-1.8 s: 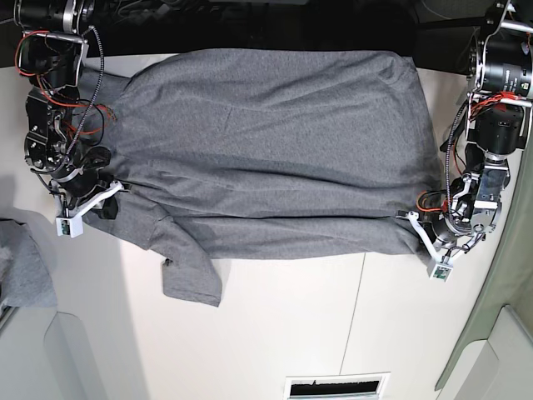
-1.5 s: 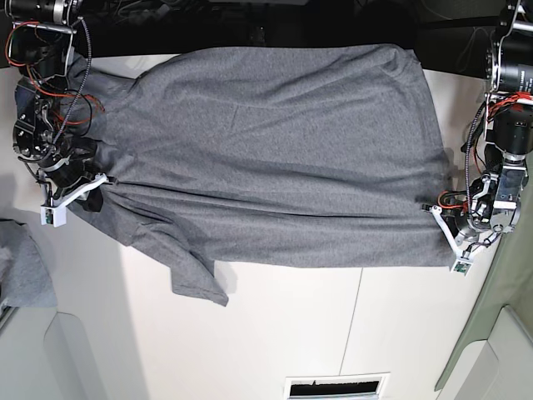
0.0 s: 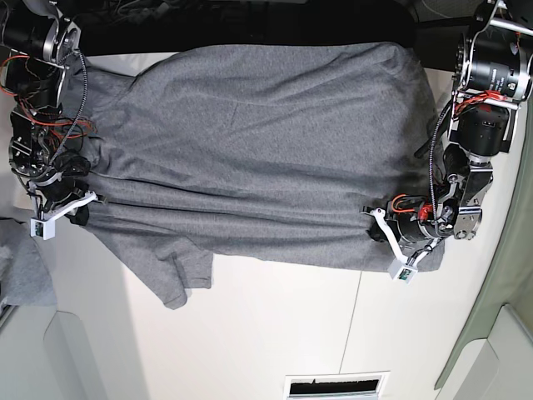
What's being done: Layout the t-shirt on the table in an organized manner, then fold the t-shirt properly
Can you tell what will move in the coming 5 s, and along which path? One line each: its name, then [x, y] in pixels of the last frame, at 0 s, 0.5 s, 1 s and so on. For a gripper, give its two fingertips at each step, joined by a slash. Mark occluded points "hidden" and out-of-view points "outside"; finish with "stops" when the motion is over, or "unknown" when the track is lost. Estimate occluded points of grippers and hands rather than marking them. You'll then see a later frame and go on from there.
grey t-shirt: [254, 158] [256, 161] [257, 162] [248, 181] [243, 192] [244, 195] [246, 201] stops
robot's left gripper: [371, 230]/[370, 230] [366, 242]/[365, 241] [369, 170]/[368, 169] [379, 224]/[378, 224] [385, 241]/[383, 239] [399, 147]/[398, 145] [402, 175]/[401, 174] [423, 197]/[421, 196] [439, 131]/[424, 122] [438, 125]/[422, 119] [442, 97]/[426, 91]
robot's right gripper: [83, 228]/[82, 228] [96, 248]/[95, 248] [124, 180]/[123, 180] [109, 228]/[109, 228] [112, 228]/[112, 228] [112, 172]/[112, 172] [95, 207]/[95, 207] [65, 214]/[64, 214] [49, 121]/[33, 114] [99, 127]/[80, 123] [123, 129]/[105, 124]

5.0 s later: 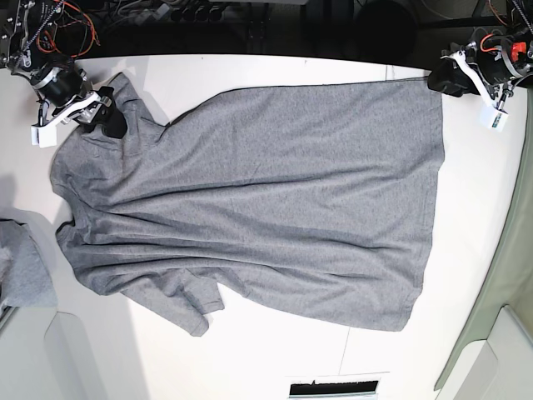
grey t-shirt: [249, 202] [249, 202] [247, 198] [241, 193] [237, 208] [238, 224] [239, 230] [239, 230] [240, 229] [244, 222] [242, 196]
robot's left gripper: [442, 97]/[426, 91] [428, 94]/[410, 87] [412, 95]/[411, 94] [439, 111]/[438, 110] [471, 148]/[470, 147] [436, 192]/[435, 191] [434, 185]/[422, 181] [448, 179]/[429, 177] [428, 180]/[408, 178] [406, 159]/[403, 158] [420, 123]/[418, 121]
robot's right gripper: [123, 129]/[105, 124] [123, 129]/[105, 124] [115, 118]/[114, 117] [70, 107]/[69, 107] [54, 141]/[53, 141] [61, 203]/[60, 203] [56, 212]/[44, 200] [50, 194]/[37, 182] [88, 187]/[73, 177] [91, 174]/[90, 173] [65, 131]/[63, 130]

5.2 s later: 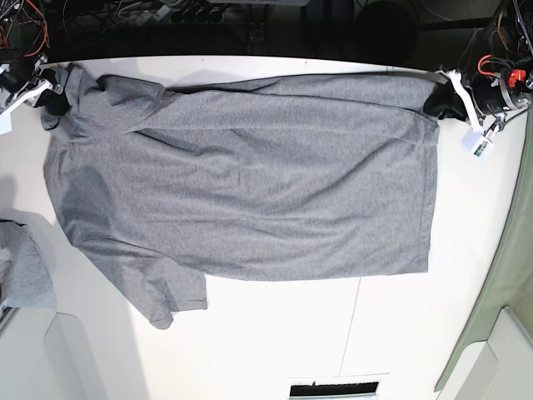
grey t-shirt: [237, 182] [237, 173] [237, 170] [237, 170] [237, 170] [238, 170] [238, 170] [238, 170] [231, 159] [221, 148] [215, 139]
robot's left gripper: [421, 111]/[419, 109] [423, 116]/[410, 105] [440, 141]/[423, 130] [446, 180]/[424, 165] [443, 240]/[422, 232] [453, 246]/[431, 247] [427, 243]/[405, 243] [408, 243]/[399, 243] [415, 228]/[413, 228] [414, 189]/[413, 189] [393, 158]/[392, 157]
robot's right gripper: [61, 115]/[59, 114] [58, 120]/[47, 116] [10, 171]/outside [36, 233]/[22, 225] [52, 213]/[37, 205] [54, 215]/[40, 207] [78, 225]/[64, 215] [84, 223]/[77, 219] [67, 242]/[66, 241] [43, 202]/[42, 202] [42, 213]/[26, 205]

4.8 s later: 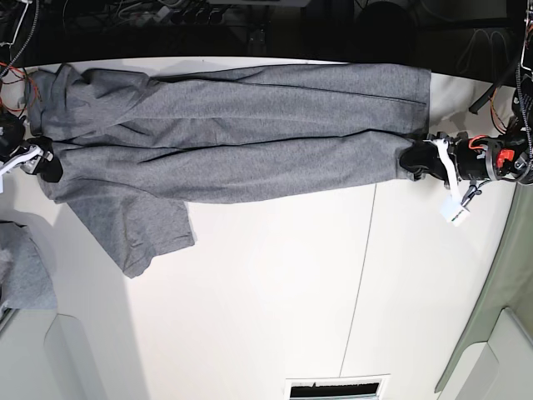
grey t-shirt: [215, 140] [216, 137] [220, 136] [219, 138] [223, 132] [229, 123] stops
robot's left gripper: [397, 162]/[396, 161] [393, 157]/[392, 156] [393, 159]/[392, 158] [399, 165]/[398, 165] [411, 165]/[410, 164] [413, 160]/[408, 155] [415, 154]/[405, 143] [435, 164]/[420, 151] [440, 135]/[425, 133] [424, 128]/[406, 132] [419, 132]/[418, 132]
robot's right gripper: [56, 185]/[40, 178] [58, 247]/[39, 239] [120, 237]/[100, 233] [120, 241]/[119, 241] [109, 185]/[108, 185] [117, 122]/[116, 122] [118, 140]/[97, 145] [102, 136]/[102, 136] [106, 130]/[106, 130] stops

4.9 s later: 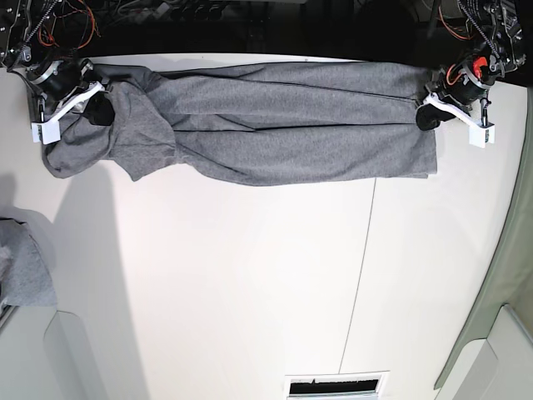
grey t-shirt: [232, 123] [234, 125] [236, 126] [241, 126] [249, 125] [249, 125] [249, 125] [245, 125] [232, 124] [214, 123] [200, 123]
robot's left gripper: [419, 131]/[418, 132] [439, 160]/[437, 160] [380, 171]/[378, 170] [434, 170]/[432, 170] [446, 145]/[428, 144] [458, 144]/[438, 148] [442, 140]/[423, 143] [407, 129]/[389, 131] [399, 130]/[396, 130] [308, 139]/[304, 137] [258, 145]/[234, 129]

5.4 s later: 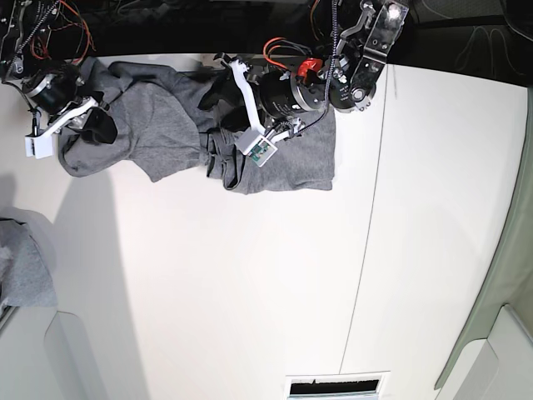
grey t-shirt: [200, 123] [196, 123] [201, 127] [205, 131] [224, 133] [247, 133] [245, 131] [243, 125] [248, 130] [263, 137] [277, 143]
robot's left gripper: [215, 126]/[193, 106] [244, 133]/[222, 114] [282, 166]/[257, 150] [356, 169]/[330, 157] [310, 128]/[287, 116] [308, 129]/[284, 115] [362, 143]/[341, 135] [267, 143]/[263, 139] [281, 120]/[277, 117] [298, 196]/[294, 194] [312, 220]/[308, 217]
robot's right gripper: [112, 147]/[100, 145] [61, 171]/[34, 168] [103, 141]/[82, 134] [91, 152]/[89, 151] [124, 197]/[122, 197] [303, 129]/[272, 147] [323, 143]/[291, 169] [235, 216]/[235, 216] [232, 206]/[232, 206] [236, 151]/[236, 151] [208, 200]/[208, 200]

